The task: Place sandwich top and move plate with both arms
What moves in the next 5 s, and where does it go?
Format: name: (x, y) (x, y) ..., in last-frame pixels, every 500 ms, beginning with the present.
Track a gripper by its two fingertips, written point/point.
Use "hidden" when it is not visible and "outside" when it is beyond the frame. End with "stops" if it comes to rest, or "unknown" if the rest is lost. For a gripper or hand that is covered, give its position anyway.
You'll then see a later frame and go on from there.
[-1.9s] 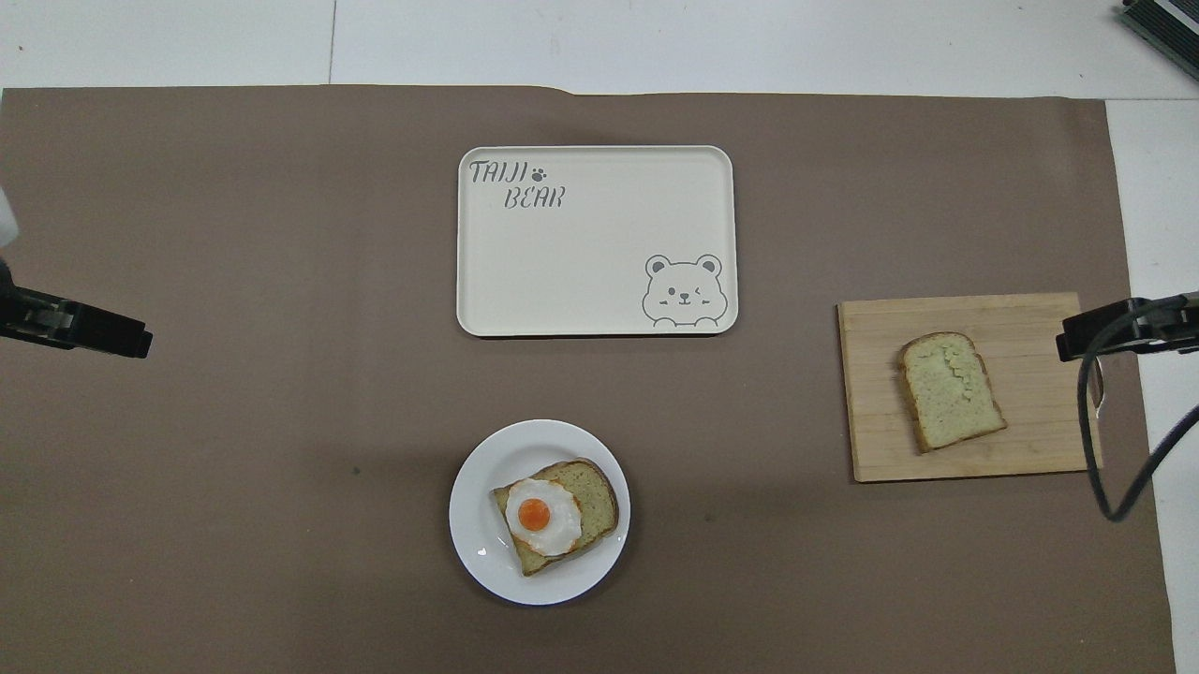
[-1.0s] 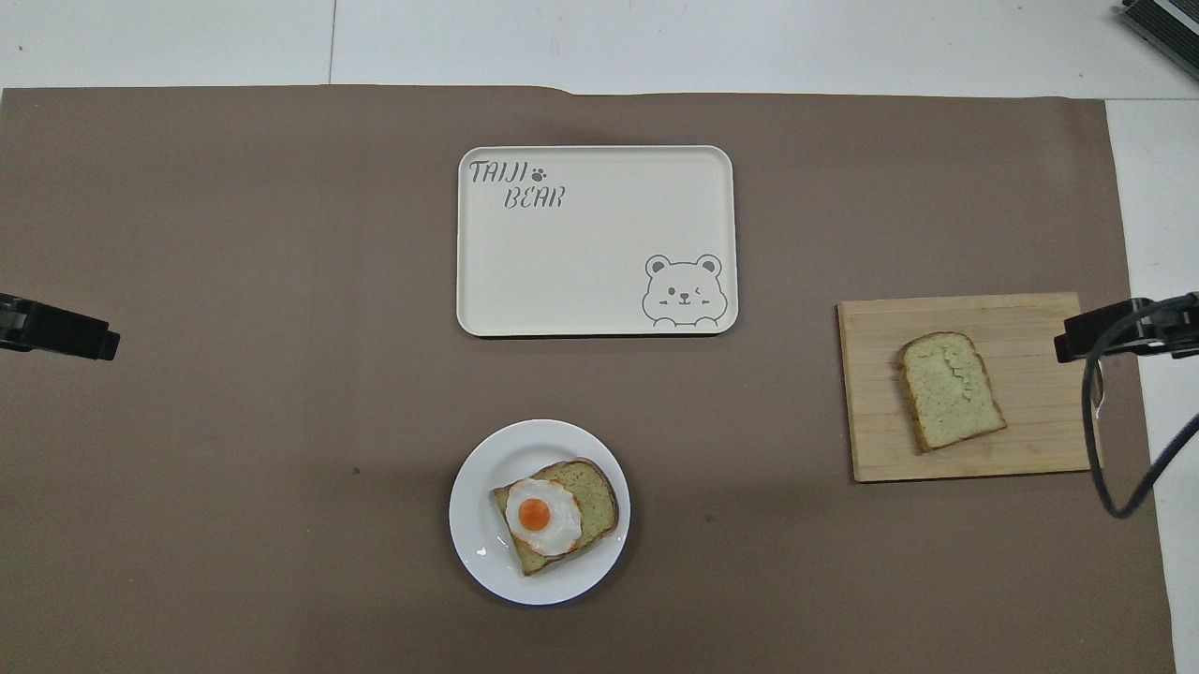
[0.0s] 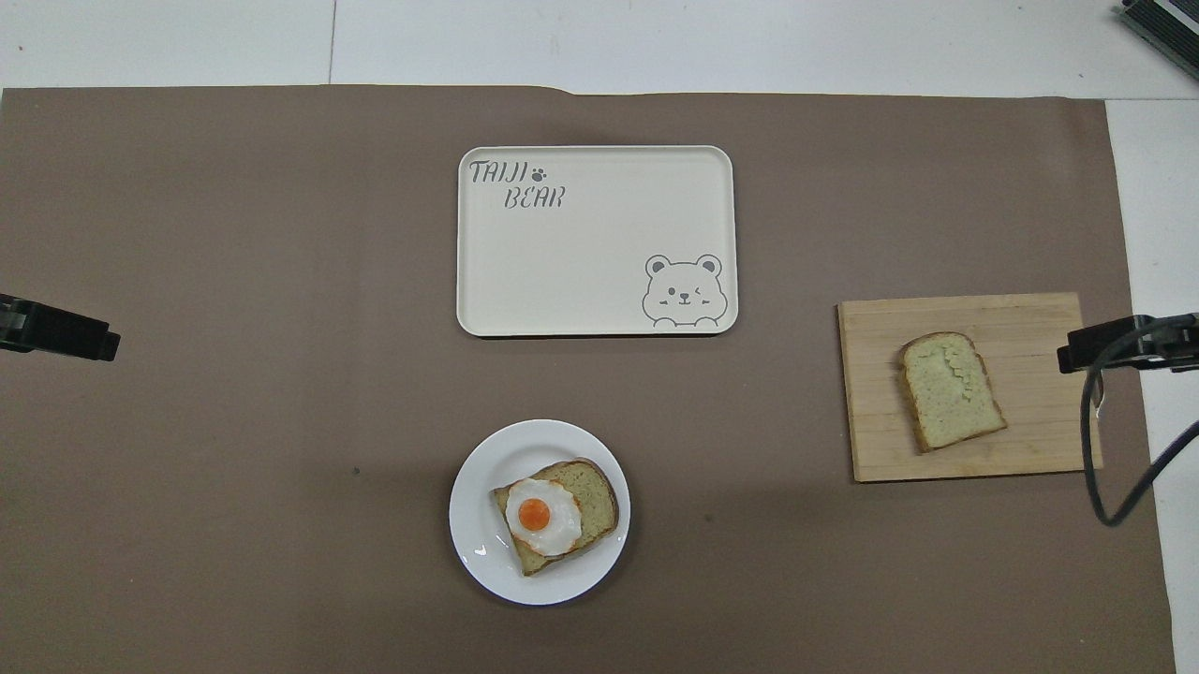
plain bread slice: (950, 391) (950, 391) (950, 391) (950, 391) (950, 391) (951, 391) (946, 391) (919, 389) (835, 387) (723, 389) (627, 425)
robot's right gripper: (1174, 357)/(1069, 358) (1167, 384)/(1074, 375) (1089, 388)/(1011, 385) (1055, 382)/(986, 382) (1028, 392)/(975, 392) (994, 393)/(966, 395) (991, 398)/(978, 400) (963, 395)/(959, 394) (875, 391)/(870, 391) (765, 394)/(760, 394) (655, 437)/(649, 437)

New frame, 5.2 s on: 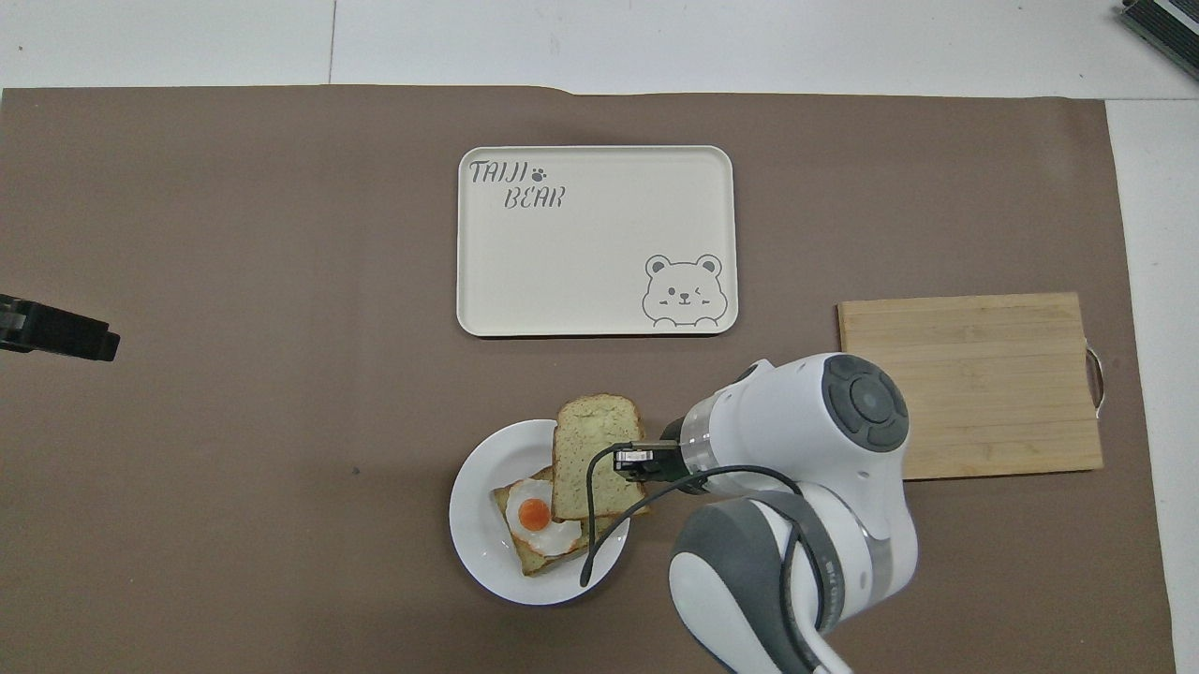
plain bread slice: (599, 457) (542, 477) stops
robot's left gripper: (91, 348)/outside (91, 348)/outside (91, 348)/outside (91, 348)/outside (91, 348)/outside (91, 348)/outside (92, 370)/outside (151, 369)/(51, 347) (294, 381)/(224, 370) (372, 420)/(324, 408) (443, 468)/(408, 455)
robot's right gripper: (639, 471)/(633, 471) (578, 497)/(571, 497) (661, 490)/(601, 480) (768, 420)/(688, 416) (960, 315)/(870, 329) (1152, 315)/(1052, 327) (1156, 315)/(1053, 318) stops

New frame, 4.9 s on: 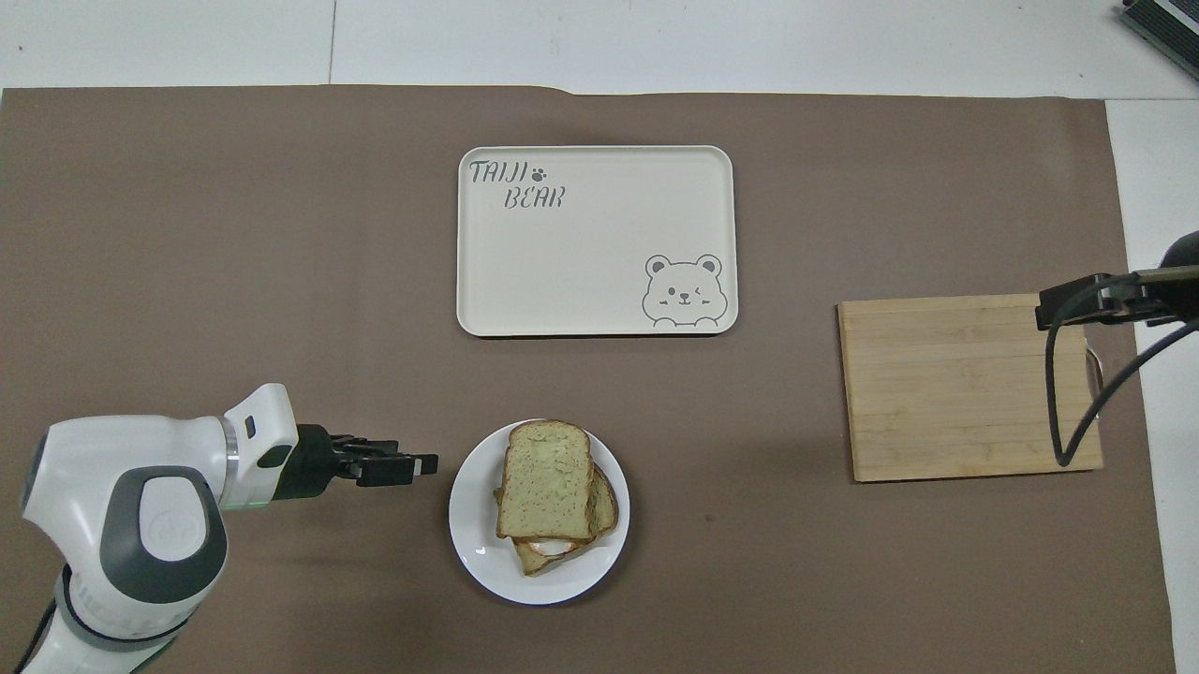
plain bread slice: (545, 481) (545, 481) (546, 481) (551, 470) (504, 380) (501, 234) (544, 189) (575, 193) stops
round white plate: (540, 511) (540, 511) (540, 511) (543, 503) (504, 417) (502, 265) (544, 219) (575, 219) stops
bread slice with fried egg: (556, 515) (556, 515) (557, 515) (560, 506) (523, 416) (521, 263) (560, 217) (590, 219) stops
robot's left gripper: (428, 461)/(391, 448) (455, 487)/(424, 474) (472, 507)/(454, 502) (477, 500)/(476, 500) (429, 414)/(429, 414) (429, 274)/(428, 275) (482, 232)/(481, 233) (515, 236)/(514, 237) (512, 232)/(509, 235) (514, 226)/(487, 238) (435, 174)/(385, 180)

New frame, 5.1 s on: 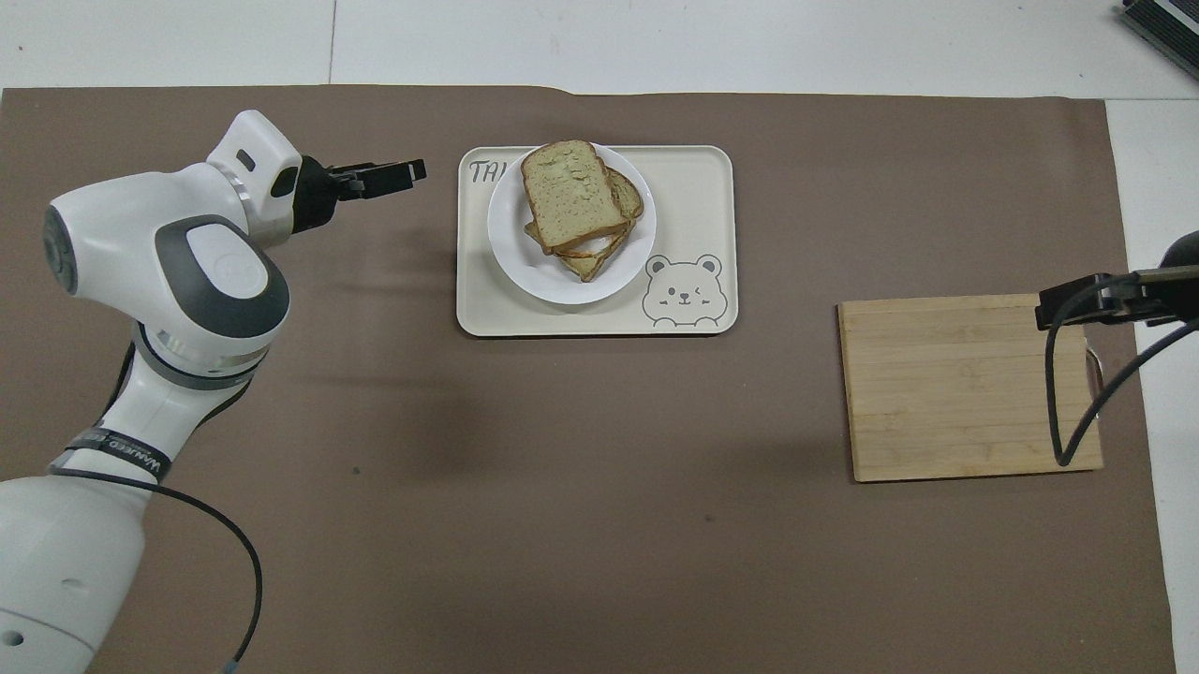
robot's left gripper: (411, 164)/(360, 168) (264, 167)/(200, 153) (74, 188)/outside outside outside outside outside outside (26, 378)/outside (57, 383)/outside (78, 383)/outside

